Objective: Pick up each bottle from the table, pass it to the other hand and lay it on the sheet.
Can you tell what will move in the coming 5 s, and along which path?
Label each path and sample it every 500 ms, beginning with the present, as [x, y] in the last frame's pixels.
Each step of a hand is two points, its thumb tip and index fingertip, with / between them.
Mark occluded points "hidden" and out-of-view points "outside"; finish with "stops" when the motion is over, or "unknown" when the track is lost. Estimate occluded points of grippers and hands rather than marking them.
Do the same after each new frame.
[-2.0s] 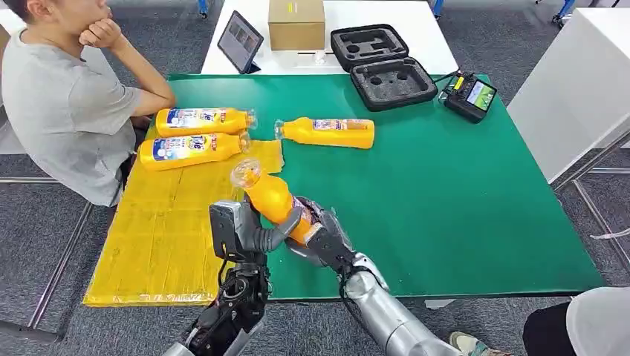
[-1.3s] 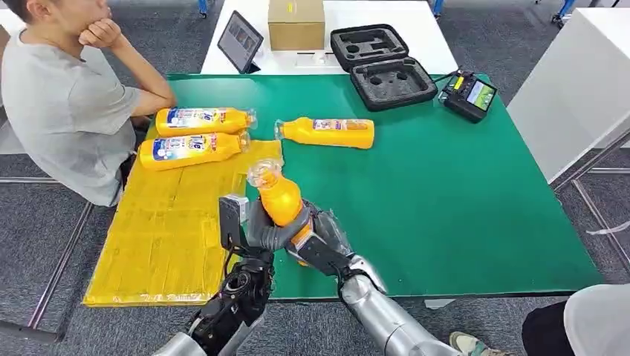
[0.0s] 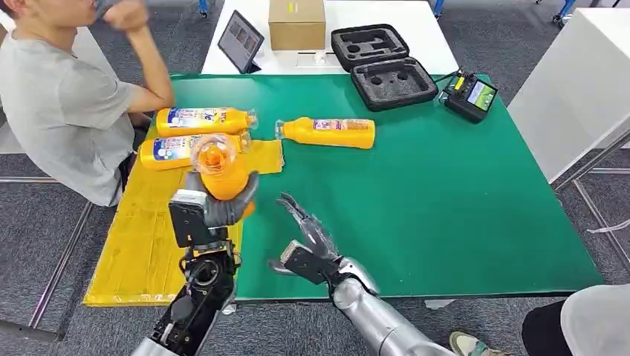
orange detergent bottle: [224, 177] [211, 186] [198, 194] [197, 202] [205, 208] [207, 207] [211, 207] [213, 210] [206, 208] [191, 204] [187, 182]
orange detergent bottle: [328, 132] [330, 157] [332, 182] [332, 196] [330, 204] stops
left robot hand: [255, 175]/[195, 172] [245, 191]/[206, 171] [235, 208]/[218, 170] [234, 217]/[224, 173] [237, 221]/[225, 178] [239, 221]/[226, 178] [240, 224]/[227, 177] [240, 233]/[225, 176] [241, 235]/[225, 182] [247, 238]/[230, 192] [260, 237]/[243, 185]
right robot hand: [271, 264]/[279, 199] [271, 267]/[280, 202] [272, 270]/[281, 205] [272, 271]/[283, 206] [274, 269]/[285, 206] [275, 268]/[287, 205] [276, 267]/[290, 205] [279, 267]/[292, 205] [279, 269]/[292, 207] [280, 269]/[293, 207] [291, 261]/[302, 200]
human hand on the left: [110, 10]/[103, 17] [180, 82]/[183, 87] [251, 155]/[262, 157] [255, 147]/[270, 150] [216, 85]/[230, 92] [190, 147]/[201, 158] [171, 197]/[177, 211] [174, 196]/[173, 211] [171, 191]/[165, 207] [161, 183]/[153, 197] [156, 166]/[153, 180]
human hand on the right: outside outside [620, 216]/[564, 228] [615, 221]/[557, 231] [605, 228]/[545, 236] [599, 241]/[540, 246] [594, 256]/[535, 257] [603, 272]/[544, 272] [619, 279]/[560, 280] outside outside

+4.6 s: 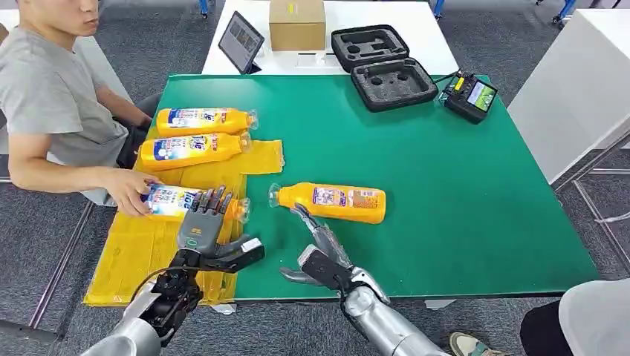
orange detergent bottle: [188, 204] [187, 177] stops
orange detergent bottle: [331, 202] [331, 202] [331, 202] [330, 217] [330, 215] stops
left robot hand: [248, 239]/[231, 194] [263, 236]/[246, 183] [250, 229]/[228, 180] [259, 236]/[230, 187] [274, 235]/[242, 179] [282, 234]/[249, 176] [284, 233]/[252, 175] [287, 231]/[255, 175] [289, 231]/[258, 175] stops
right robot hand: [281, 269]/[293, 208] [293, 259]/[304, 199] [311, 246]/[317, 189] [363, 232]/[376, 180] [372, 230]/[388, 179] [366, 231]/[380, 181] [350, 235]/[359, 184] [335, 238]/[338, 187] [333, 237]/[336, 190] [336, 235]/[340, 193] [338, 230]/[344, 194]
human hand on the left: [159, 181]/[151, 195] [155, 162]/[154, 176] [243, 171]/[250, 189] [272, 208]/[277, 217] outside outside outside [105, 23]/[91, 36] stops
human hand on the right: outside outside outside outside outside outside outside [627, 114]/[613, 98] [622, 123]/[606, 108] [615, 135]/[597, 119] [615, 131]/[594, 123]

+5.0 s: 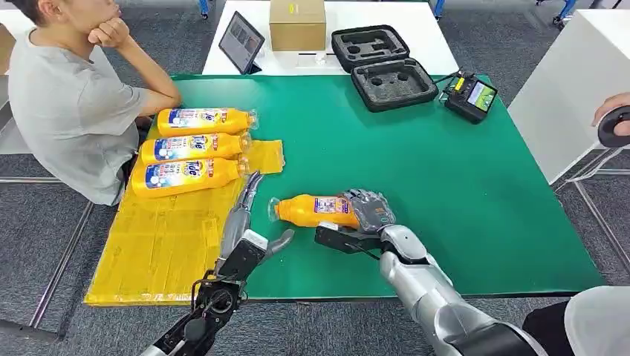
orange detergent bottle: [328, 211] [329, 206] [330, 196] [325, 193] [317, 195] [305, 197] [290, 198] [280, 199] [273, 200] [275, 201] [278, 203]
left robot hand: [291, 231]/[262, 174] [286, 225]/[252, 170] [282, 217]/[243, 168] [299, 234]/[267, 190] [311, 237]/[294, 207] [308, 226]/[288, 205] [306, 220]/[270, 198] [306, 221]/[262, 196] [306, 223]/[258, 196] [306, 219]/[258, 197] [306, 216]/[259, 198]
right robot hand: [338, 230]/[344, 194] [344, 222]/[348, 190] [344, 223]/[354, 188] [339, 225]/[352, 188] [331, 228]/[343, 190] [321, 232]/[331, 191] [310, 238]/[316, 191] [302, 239]/[306, 192] [293, 238]/[297, 193] [290, 243]/[298, 195] [287, 249]/[299, 198]
human hand on the right: [615, 131]/[594, 123] [626, 115]/[616, 97] outside outside outside outside outside outside outside outside outside

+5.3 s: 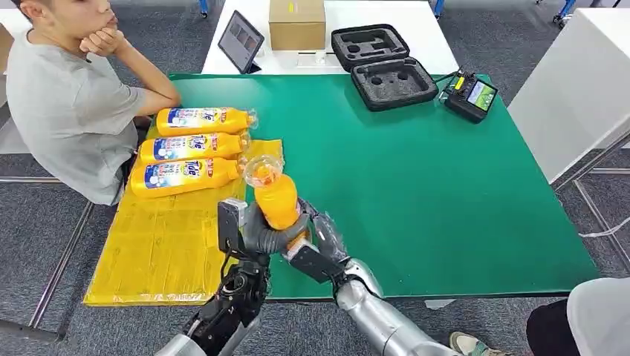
orange detergent bottle: [280, 204] [273, 198] [258, 195] [214, 203] [205, 210] [197, 217] [192, 221] [191, 222] [193, 216] stops
left robot hand: [306, 213]/[259, 199] [301, 211]/[252, 195] [284, 209]/[237, 190] [233, 219]/[200, 181] [224, 227]/[201, 188] [215, 234]/[201, 195] [209, 239]/[201, 199] [209, 240]/[199, 200] [208, 236]/[198, 191] [209, 235]/[201, 186] [218, 242]/[214, 192]
right robot hand: [285, 252]/[299, 200] [281, 261]/[298, 200] [278, 270]/[298, 208] [282, 279]/[299, 217] [281, 274]/[303, 209] [281, 269]/[307, 201] [284, 268]/[313, 198] [293, 274]/[323, 203] [297, 276]/[326, 205] [299, 274]/[326, 206] [301, 271]/[330, 205]
human hand on the right: outside outside outside outside outside outside [627, 292]/[594, 293] [626, 277]/[585, 276] [624, 269]/[579, 268] [627, 269]/[589, 269] outside

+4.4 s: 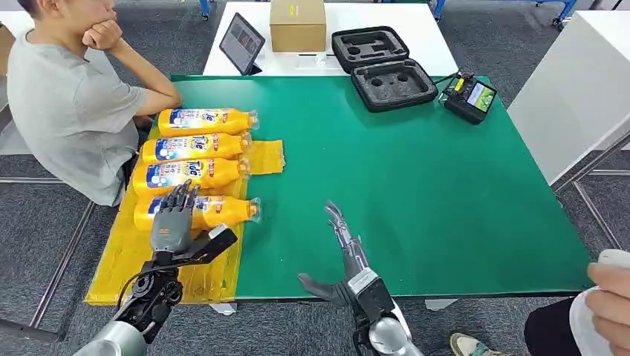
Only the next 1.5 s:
left robot hand: [208, 234]/[199, 185] [217, 239]/[212, 190] [225, 253]/[222, 202] [234, 268]/[232, 214]
right robot hand: [298, 275]/[326, 207] [300, 270]/[329, 205] [304, 271]/[334, 206] [308, 271]/[339, 208]

